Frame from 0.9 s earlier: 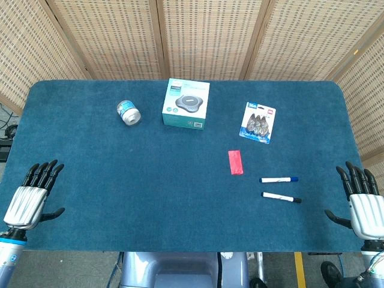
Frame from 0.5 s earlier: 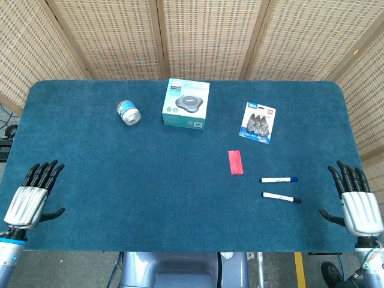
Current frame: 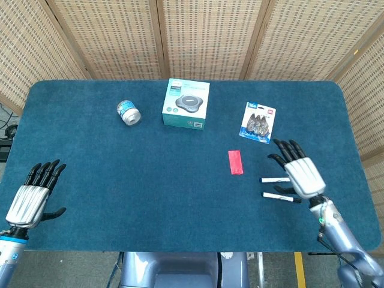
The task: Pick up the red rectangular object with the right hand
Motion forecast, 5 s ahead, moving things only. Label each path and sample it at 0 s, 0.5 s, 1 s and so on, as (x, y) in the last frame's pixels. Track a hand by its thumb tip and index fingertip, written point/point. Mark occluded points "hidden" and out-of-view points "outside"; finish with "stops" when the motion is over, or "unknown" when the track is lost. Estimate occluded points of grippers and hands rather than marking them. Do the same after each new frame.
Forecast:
right robot hand: (275, 187)/(268, 156) (253, 176)/(245, 154) (244, 179)/(236, 158) (238, 177)/(230, 157) (236, 176)/(228, 156) (234, 166)/(228, 146) (233, 164)/(228, 145) (232, 174)/(225, 155) (233, 174)/(226, 157) (232, 172)/(227, 156) (232, 169)/(229, 157)

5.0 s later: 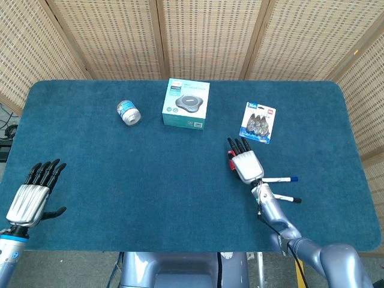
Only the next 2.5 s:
red rectangular tape strip: (235, 160) (235, 160) (235, 159) (240, 134) (245, 131) (248, 148)
right robot hand: (232, 169)/(229, 157) (232, 167)/(230, 158) (232, 166)/(230, 158) (238, 135)/(235, 128) (244, 126)/(242, 105) (248, 139)/(247, 99)

